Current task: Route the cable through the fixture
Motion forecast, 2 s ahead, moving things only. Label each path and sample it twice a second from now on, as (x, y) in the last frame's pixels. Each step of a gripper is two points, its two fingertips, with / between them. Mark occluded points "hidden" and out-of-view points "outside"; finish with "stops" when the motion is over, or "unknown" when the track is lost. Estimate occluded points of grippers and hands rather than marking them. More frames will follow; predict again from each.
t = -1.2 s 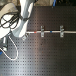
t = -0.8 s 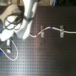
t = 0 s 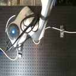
white cable: (32, 37) (33, 38) (32, 37) (31, 37) (31, 37)
robot gripper: (27, 34)/(28, 33) (29, 34)/(31, 33) (28, 33)/(30, 32) (26, 32)/(28, 32) (24, 32)/(26, 32)

